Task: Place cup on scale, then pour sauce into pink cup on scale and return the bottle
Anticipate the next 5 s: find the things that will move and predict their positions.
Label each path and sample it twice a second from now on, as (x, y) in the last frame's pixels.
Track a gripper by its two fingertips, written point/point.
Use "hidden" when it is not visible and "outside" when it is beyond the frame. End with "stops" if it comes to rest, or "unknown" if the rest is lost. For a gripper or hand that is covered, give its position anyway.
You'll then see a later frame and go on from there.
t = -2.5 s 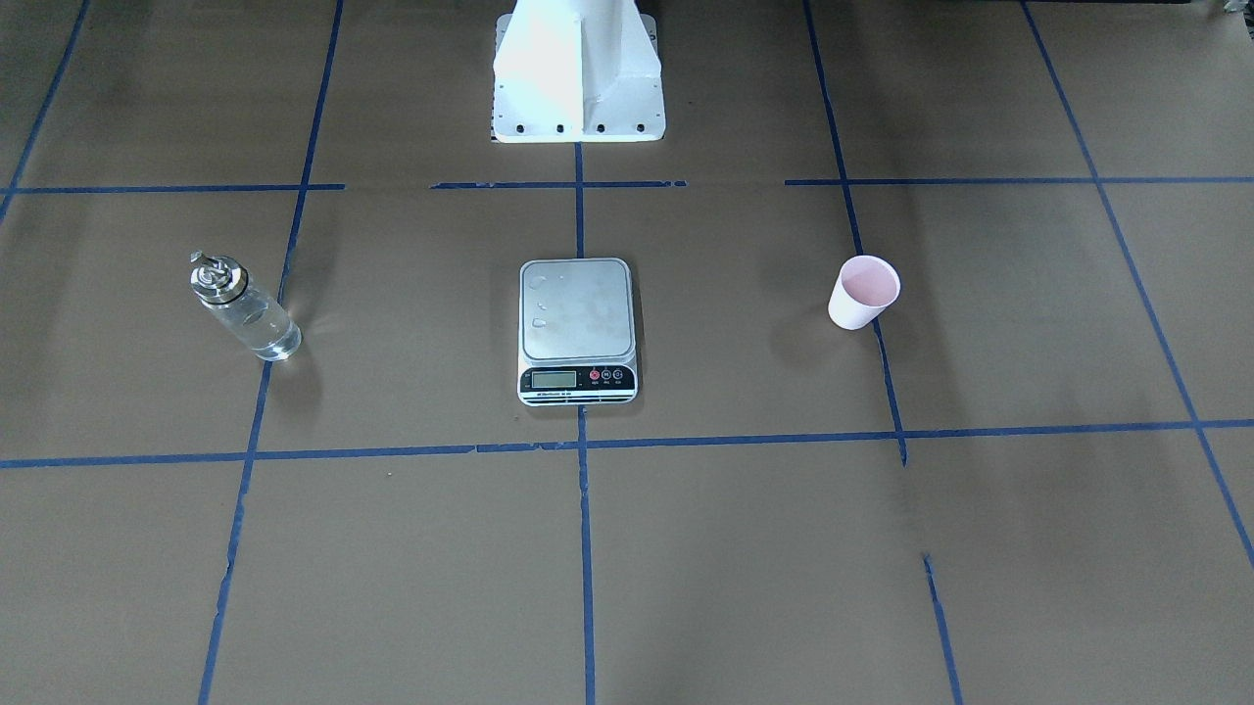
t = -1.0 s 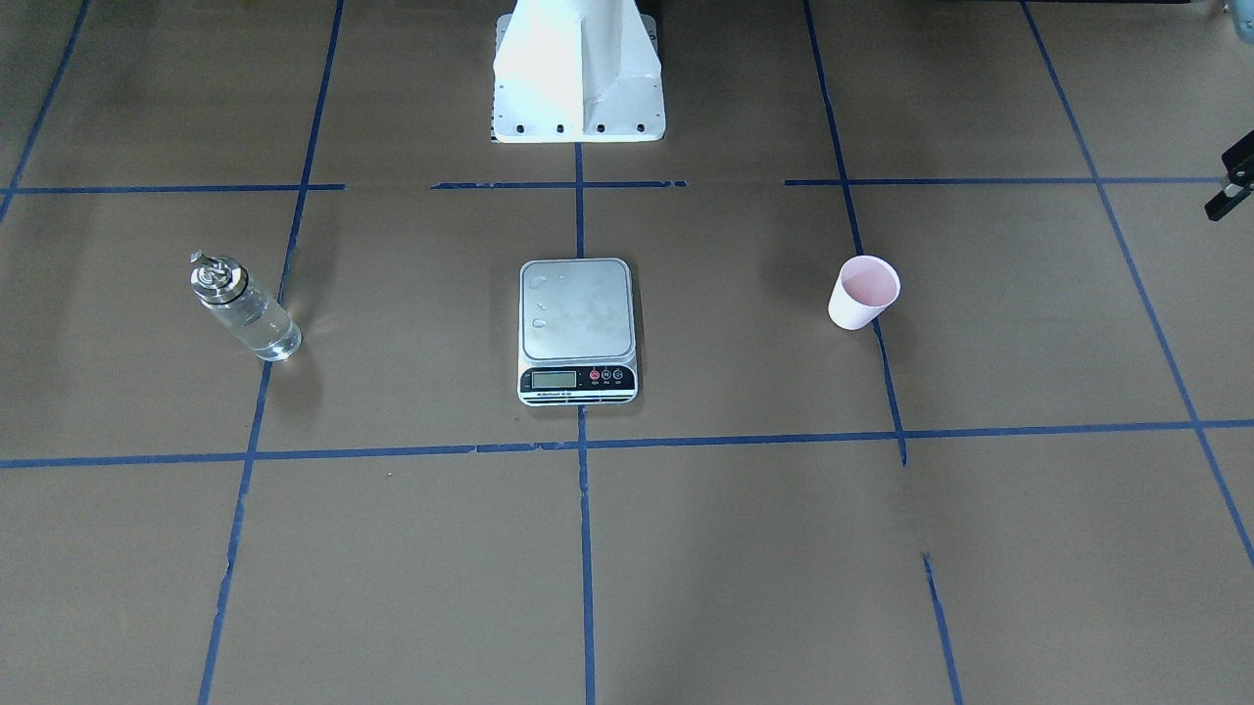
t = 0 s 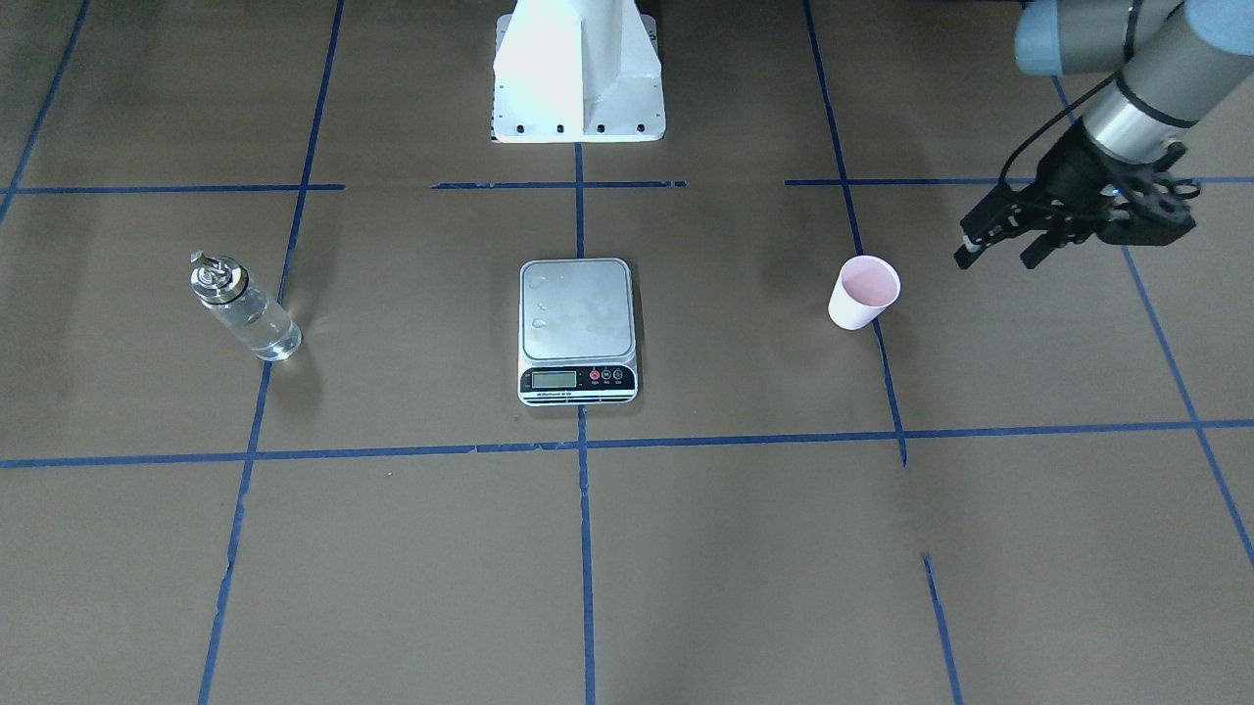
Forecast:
pink cup: (862, 292) (862, 292) (862, 292) (862, 292) (862, 292) (812, 279) (757, 264) (685, 263) (592, 277) (573, 295) (570, 297)
robot's left gripper: (1029, 267)/(966, 265) (950, 267)/(891, 273) (936, 270)/(877, 277) (917, 277)/(861, 283) (896, 288)/(862, 292) (871, 286)/(870, 286) (823, 258)/(821, 259) (702, 254)/(699, 255) (608, 266)/(606, 267) (594, 284)/(592, 285) (593, 285)/(591, 286)
robot's right gripper: outside outside outside outside outside outside outside outside (74, 116)/outside (175, 106)/(94, 107) (187, 99)/(105, 100)

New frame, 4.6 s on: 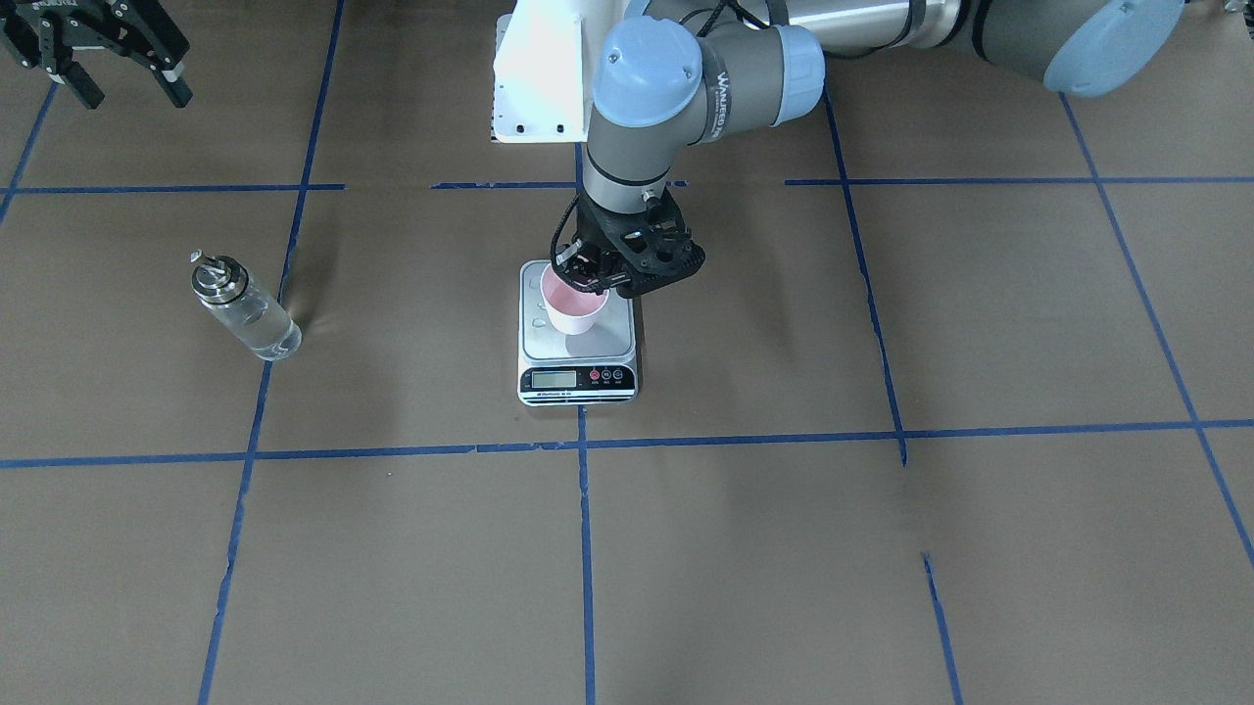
robot's left gripper: (597, 288)/(594, 289) (592, 284)/(590, 285) (592, 283)/(590, 284) (597, 284)/(594, 285) (605, 283)/(594, 288) (624, 264)/(567, 281) (644, 252)/(572, 268) (725, 238)/(650, 246) (775, 232)/(700, 236) (851, 234)/(773, 231) (978, 239)/(894, 233)
robot's right gripper: (183, 102)/(101, 103) (189, 99)/(107, 100) (200, 106)/(116, 106) (221, 118)/(137, 115) (221, 119)/(138, 115) (225, 127)/(143, 122) (251, 142)/(169, 135) (271, 171)/(191, 165) (286, 230)/(212, 233) (274, 252)/(197, 256) (284, 269)/(208, 274)

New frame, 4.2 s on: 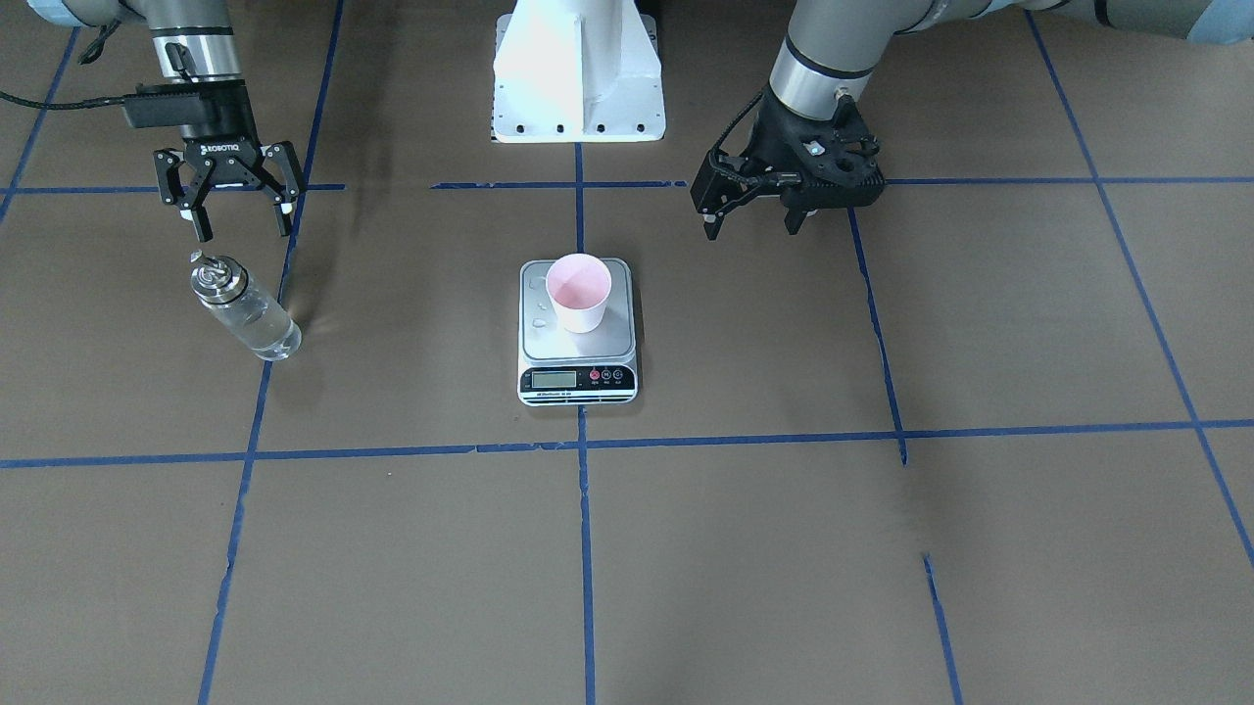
clear bottle with metal spout: (247, 307) (247, 307) (247, 307) (247, 307) (247, 307) (247, 307) (258, 305) (274, 301) (285, 300) (301, 302) (329, 306)
robot's left gripper: (800, 232)/(724, 234) (903, 238)/(823, 232) (1031, 240)/(943, 233) (1056, 241)/(966, 234) (1060, 242)/(970, 236) (1061, 243)/(971, 236) (1063, 242)/(973, 235) (1074, 241)/(982, 234) (1158, 241)/(1059, 232) outside/(1182, 224) outside
robot's right gripper: (280, 243)/(204, 248) (274, 260)/(198, 263) (289, 273)/(214, 280) (290, 282)/(213, 289) (299, 306)/(222, 313) (289, 315)/(213, 321) (288, 325)/(233, 330) (309, 314)/(252, 322) (331, 316)/(270, 324) (327, 326)/(265, 330) (358, 331)/(302, 331)

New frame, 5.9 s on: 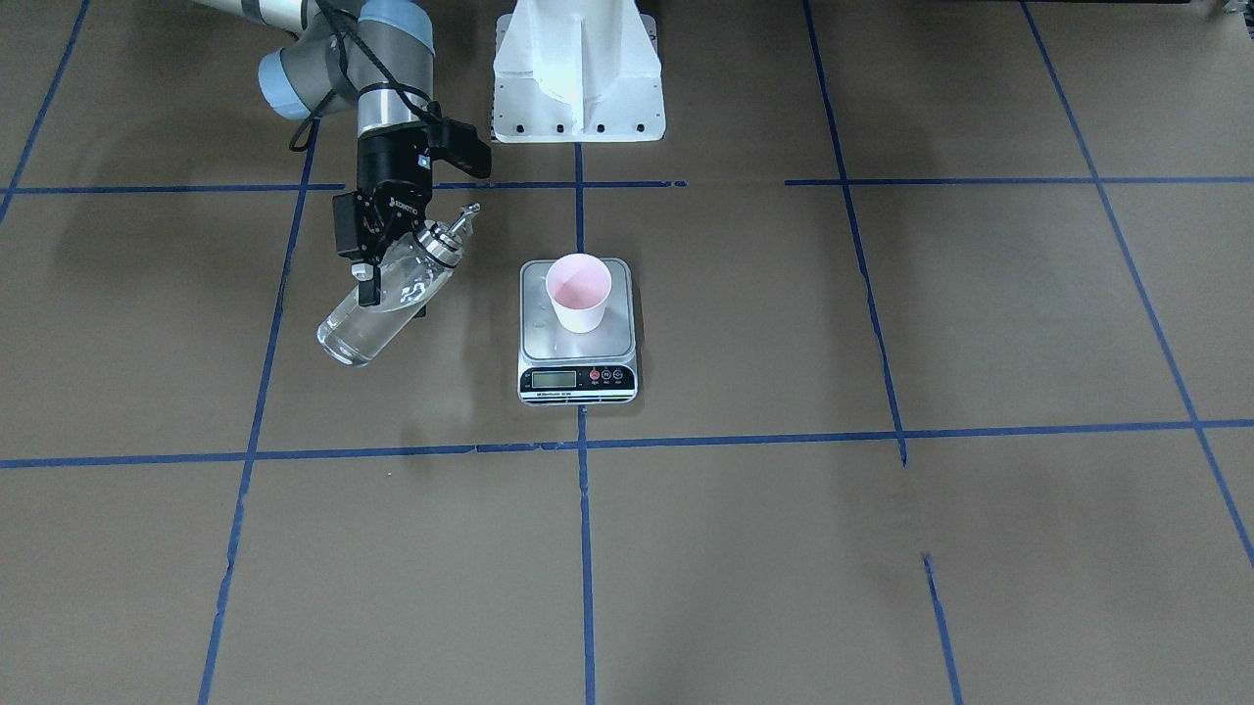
clear bottle with metal spout: (392, 294) (417, 301) (427, 299) (433, 297) (437, 297) (440, 296) (441, 296) (444, 295) (448, 293) stops
robot's right gripper: (411, 318)/(370, 309) (431, 327)/(401, 314) (429, 327)/(411, 312) (443, 321)/(434, 303) (438, 321)/(436, 302) (439, 323)/(438, 304) (439, 322)/(438, 304) (441, 322)/(440, 303) (444, 321)/(443, 302) (455, 319)/(450, 299) (461, 323)/(448, 304)

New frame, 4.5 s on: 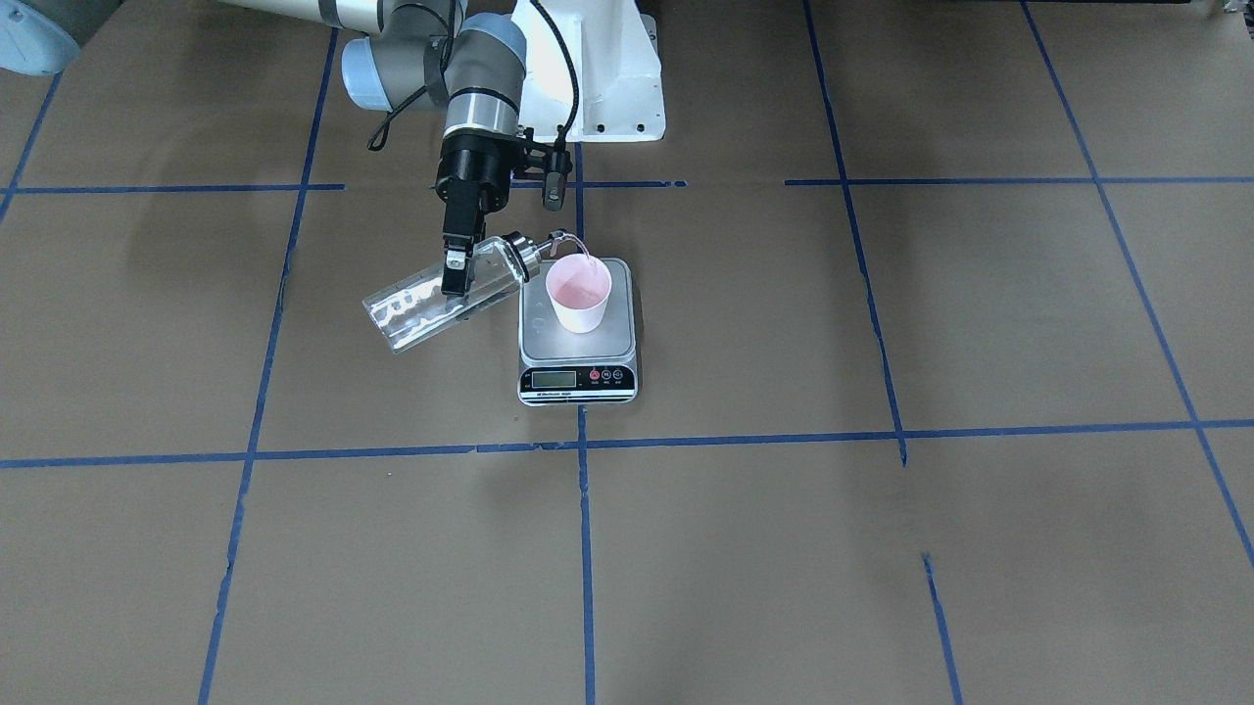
clear bottle with metal spout: (453, 292) (457, 296) (457, 301) (423, 311) (389, 321) (342, 330) (287, 338) (233, 346) (220, 350) stops
robot's right gripper: (455, 319)/(450, 299) (461, 323)/(448, 304) (475, 327)/(447, 314) (469, 336)/(424, 326) (424, 344)/(366, 340) (362, 365)/(297, 365) (304, 365)/(242, 365) (262, 370)/(201, 370) (246, 373)/(187, 371) stops

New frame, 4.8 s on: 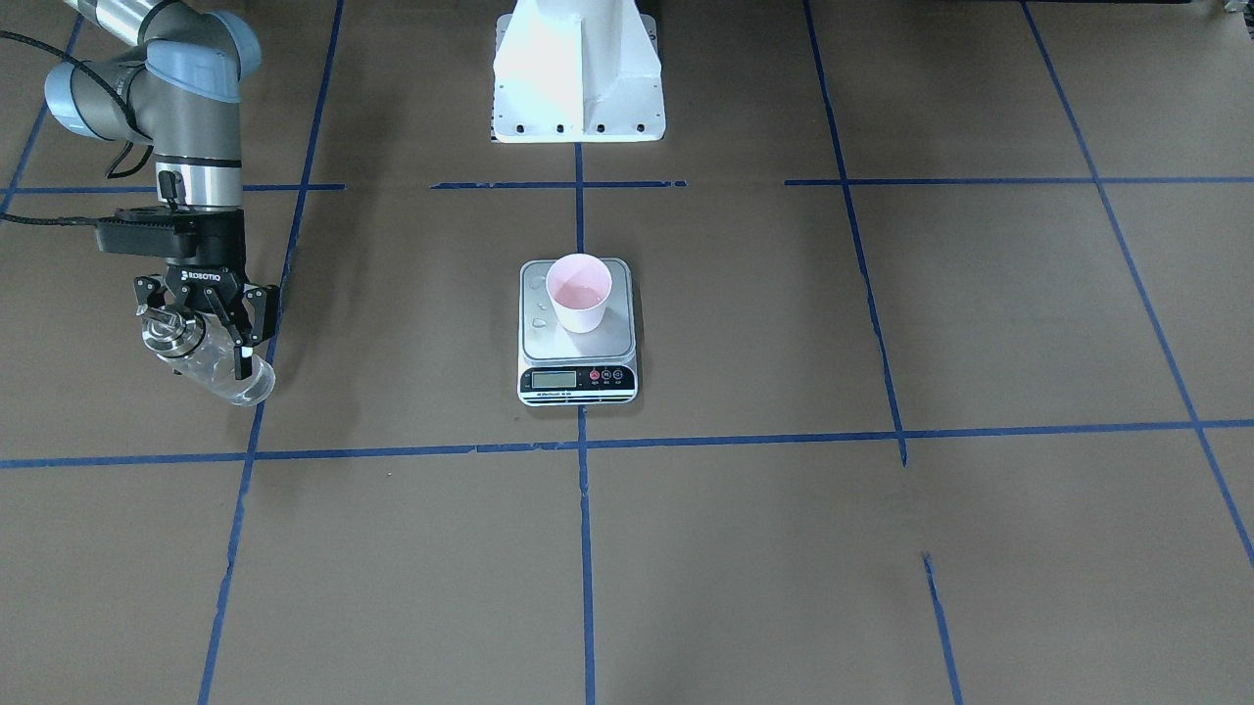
clear bottle with metal spout: (208, 356) (217, 352) (227, 348) stops
robot's right gripper: (238, 380)/(184, 373) (249, 375)/(197, 370) (261, 370)/(208, 365) (268, 361)/(193, 354) (271, 338)/(196, 333) (260, 286)/(184, 283) (245, 210)/(158, 199) (233, 183)/(135, 174) (111, 193)/(1, 202) outside outside

